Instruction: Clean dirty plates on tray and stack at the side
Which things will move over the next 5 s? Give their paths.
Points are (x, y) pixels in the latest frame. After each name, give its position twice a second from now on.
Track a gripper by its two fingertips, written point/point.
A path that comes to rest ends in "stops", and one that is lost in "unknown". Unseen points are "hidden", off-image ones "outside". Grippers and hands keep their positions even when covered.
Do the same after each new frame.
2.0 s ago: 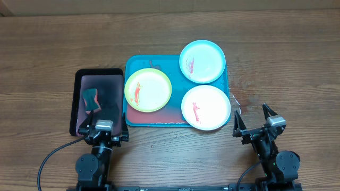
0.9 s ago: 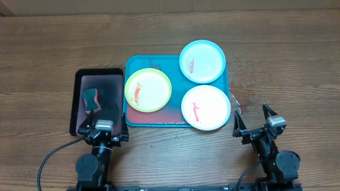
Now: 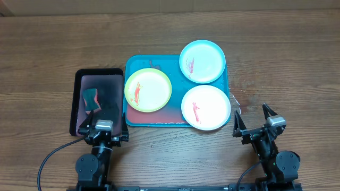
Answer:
robot's left gripper: (94, 111)/(123, 113) (94, 111)/(123, 113) (94, 111)/(123, 114) (81, 106)/(116, 111) (83, 91)/(117, 97) (98, 78)/(127, 79) (72, 82)/(102, 73) (71, 81)/(100, 71) (71, 81)/(100, 72) (80, 104)/(100, 97) (82, 97)/(93, 95)
robot's right gripper: (236, 111)/(263, 105) (236, 111)/(263, 105) (237, 110)/(264, 105) (245, 107)/(274, 101) (251, 87)/(283, 85) (217, 60)/(239, 60) (179, 73)/(195, 74) (168, 82)/(180, 82) (170, 87)/(176, 87) (173, 88)/(174, 88) (173, 88)/(174, 88)

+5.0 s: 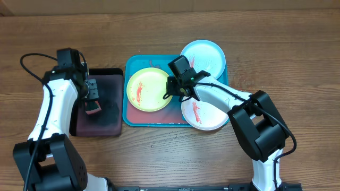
green and pink sponge: (91, 101) (92, 101) (93, 103) (93, 107) (96, 106) (99, 103) (99, 97) (100, 96) (102, 101) (105, 106) (106, 108)
black tray of water: (98, 102) (98, 102) (98, 102) (98, 104) (98, 102) (98, 101) (96, 94) (97, 94) (99, 99) stops
robot's left gripper: (82, 98)/(93, 96) (81, 100)/(91, 97) (87, 104)/(94, 102) (90, 107)/(90, 107) (85, 88)/(85, 88) (98, 99)/(98, 99) (98, 92)/(98, 92) (98, 91)/(98, 91) (106, 103)/(106, 103) (107, 106)/(107, 106) (107, 110)/(107, 110)

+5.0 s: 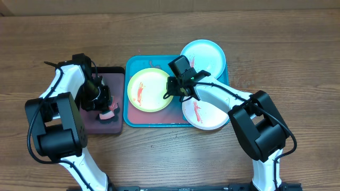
yellow-green plate: (150, 90) (150, 90) (150, 90) (150, 91) (155, 88) stops
green and pink sponge: (106, 108) (106, 108) (98, 91) (98, 72) (131, 80) (145, 88) (155, 94) (148, 76) (150, 87) (147, 85) (147, 80)
robot's left gripper: (107, 110)/(107, 110) (107, 109)/(107, 109) (101, 95)/(101, 95) (98, 73)/(98, 73) (129, 81)/(129, 81) (144, 88)/(144, 88) (155, 95)/(155, 95) (144, 75)/(144, 75) (151, 87)/(151, 88) (145, 86)/(146, 86) (151, 80)/(151, 80)

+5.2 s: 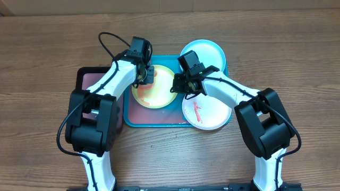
yellow-green plate: (155, 86) (155, 86) (155, 87) (154, 88) (154, 89) (154, 90) (155, 89) (159, 83) (171, 86) (172, 81) (170, 73)
green and pink sponge: (147, 78) (148, 78) (149, 79) (148, 84) (148, 89) (146, 86) (144, 72) (139, 66) (136, 62) (137, 65) (139, 69)
robot's left gripper: (141, 78)/(142, 78) (159, 94)/(159, 94) (138, 81)/(138, 81) (164, 93)/(164, 93) (141, 80)/(141, 80) (161, 97)/(162, 97) (145, 72)/(145, 72) (137, 63)/(137, 63) (133, 60)/(133, 60) (137, 65)/(137, 65) (138, 67)/(138, 67)
robot's right gripper: (178, 88)/(178, 88) (177, 89)/(177, 89) (177, 88)/(177, 88) (177, 90)/(177, 90) (178, 88)/(178, 88) (177, 89)/(177, 89) (178, 90)/(178, 90) (185, 84)/(185, 84) (197, 88)/(197, 88) (197, 84)/(197, 84) (194, 83)/(194, 83)

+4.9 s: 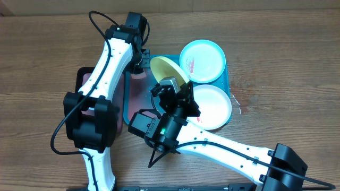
yellow-green plate: (170, 74) (171, 69) (178, 75) (218, 74) (258, 74) (258, 60) (237, 53) (190, 69) (163, 79) (157, 85) (157, 85)
green and pink sponge: (139, 69) (139, 68) (139, 68) (144, 73) (148, 77) (148, 78) (147, 76) (143, 65) (137, 52) (137, 54) (137, 60)
robot's left gripper: (138, 67)/(138, 67) (138, 66)/(139, 66) (139, 66)/(139, 66) (144, 74)/(144, 74) (148, 76)/(148, 76) (148, 76)/(148, 76) (148, 76)/(148, 76) (139, 54)/(139, 53) (135, 48)/(135, 48) (134, 49)/(134, 49) (135, 57)/(135, 57)
robot's right gripper: (193, 83)/(193, 83) (195, 80)/(195, 80) (207, 84)/(207, 84) (240, 72)/(240, 72) (277, 89)/(277, 89) (279, 73)/(279, 73) (268, 64)/(268, 64) (214, 80)/(214, 80) (185, 91)/(186, 92) (176, 87)/(183, 88) (178, 87)/(183, 87)

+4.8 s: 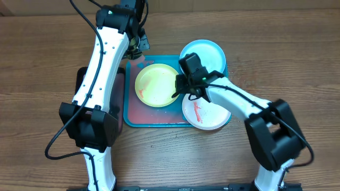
yellow-green plate: (158, 85) (156, 86) (156, 87) (156, 89) (158, 82) (156, 88) (156, 89) (163, 89) (183, 77) (188, 69) (186, 71)
green and pink sponge: (136, 56) (139, 66) (147, 83) (154, 98) (149, 82) (147, 85) (145, 59) (135, 67) stops
robot's left gripper: (134, 52)/(134, 52) (136, 65)/(137, 65) (144, 83)/(144, 83) (153, 101)/(154, 101) (145, 80)/(145, 80) (147, 85)/(147, 85) (145, 57)/(145, 57) (133, 66)/(133, 66) stops
robot's right gripper: (179, 85)/(185, 85) (180, 86)/(181, 86) (181, 87)/(181, 87) (181, 87)/(181, 87) (182, 86)/(182, 86) (180, 88)/(180, 88) (177, 94)/(180, 95) (185, 93)/(185, 93) (208, 78)/(208, 78) stops

